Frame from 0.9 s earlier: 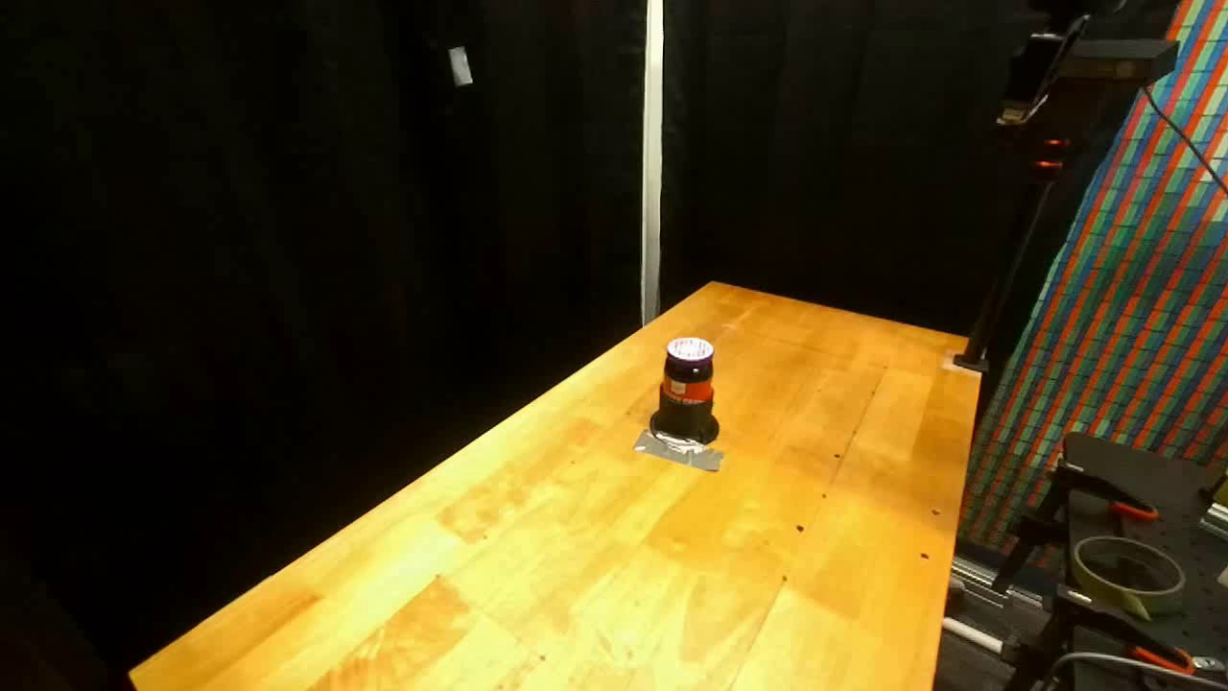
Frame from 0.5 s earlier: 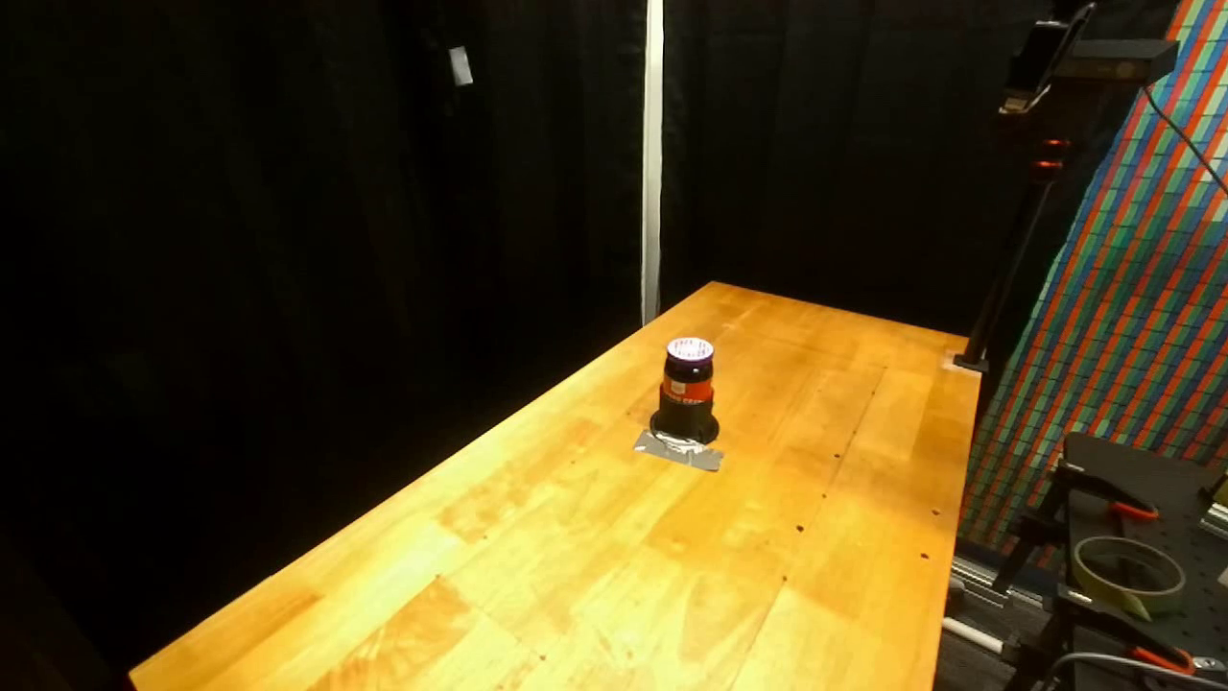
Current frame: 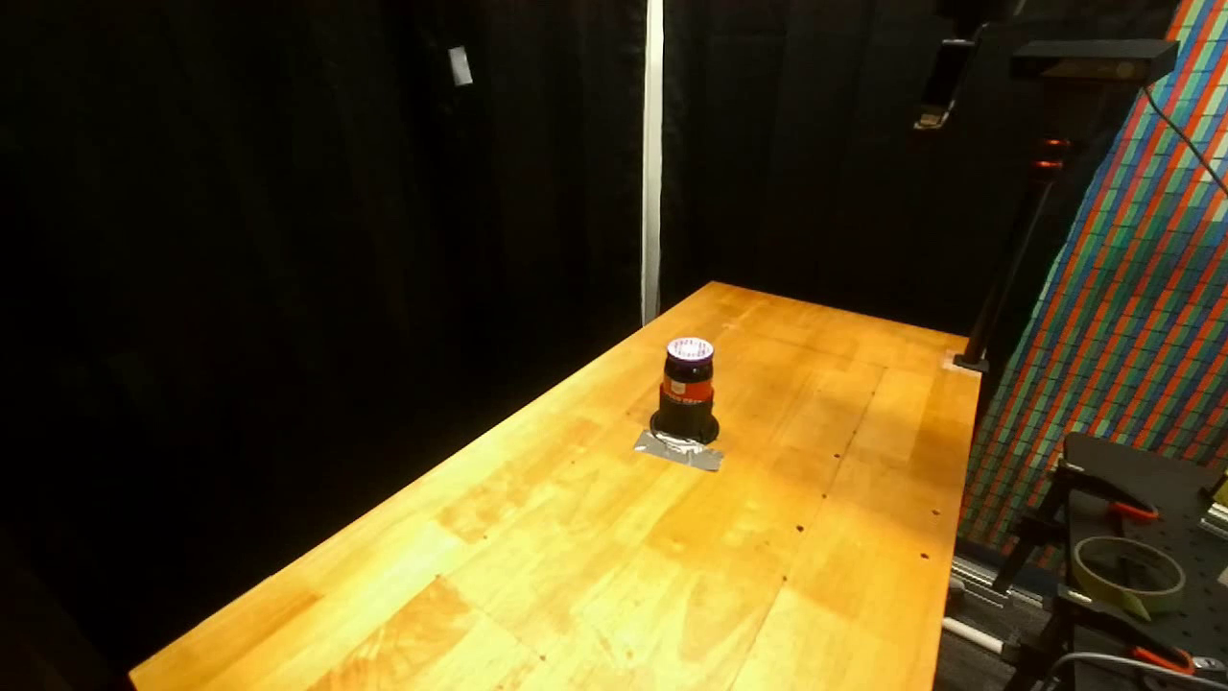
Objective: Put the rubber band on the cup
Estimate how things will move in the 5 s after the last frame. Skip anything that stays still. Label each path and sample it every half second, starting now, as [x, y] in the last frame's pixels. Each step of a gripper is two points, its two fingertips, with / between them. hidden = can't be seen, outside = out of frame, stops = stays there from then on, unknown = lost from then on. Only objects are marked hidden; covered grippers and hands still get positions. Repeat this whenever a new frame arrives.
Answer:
thin rubber band: [931, 121] [781, 179] [699, 253] [677, 303] [670, 330] [673, 342] [678, 352] [689, 356] [700, 359] [696, 364] [689, 374]
gripper: [934, 118]/[921, 143] [786, 180]/[775, 199] [709, 254]/[691, 274] [687, 298]/[667, 319] [683, 326]/[661, 348] [684, 341]/[662, 364] [695, 348]/[673, 370] [718, 351]/[696, 370] [729, 363]/[708, 383] [721, 360]/[700, 383] [705, 359]/[685, 387]

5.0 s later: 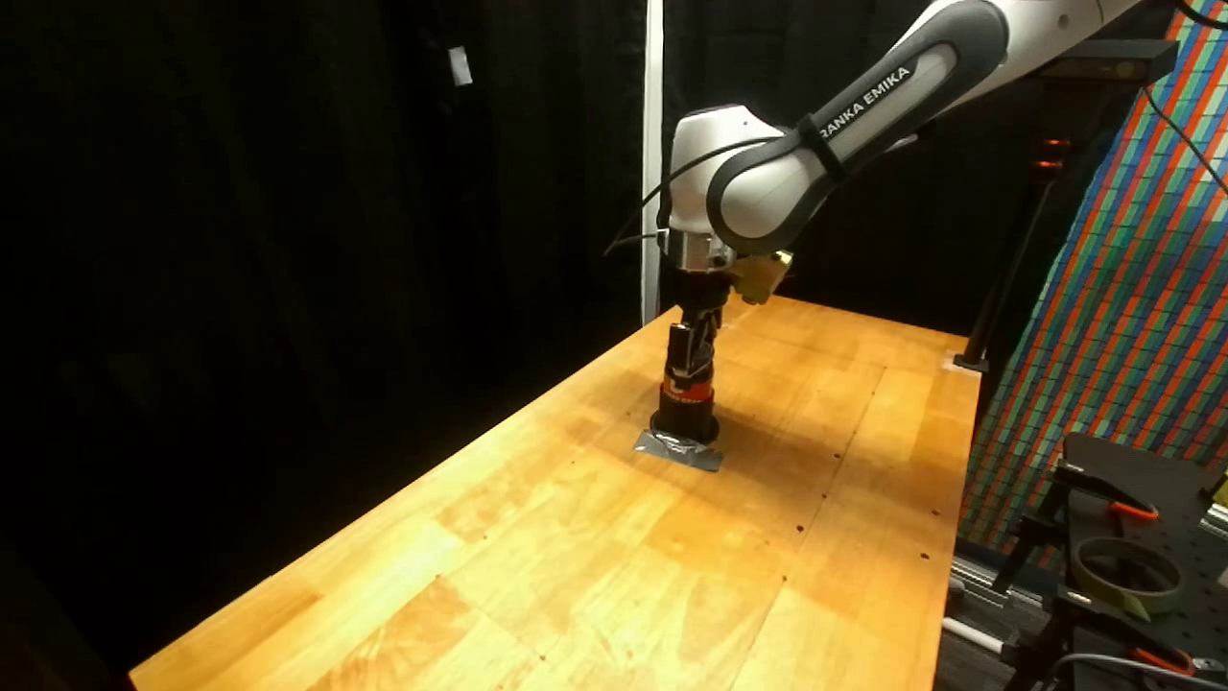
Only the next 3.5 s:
gripper: [705, 359]/[685, 387] [703, 362]/[685, 392] [702, 366]/[687, 391] [724, 363]/[704, 390] [748, 355]/[729, 379] [737, 364]/[730, 375] [717, 367]/[716, 368] [714, 365]/[714, 366]

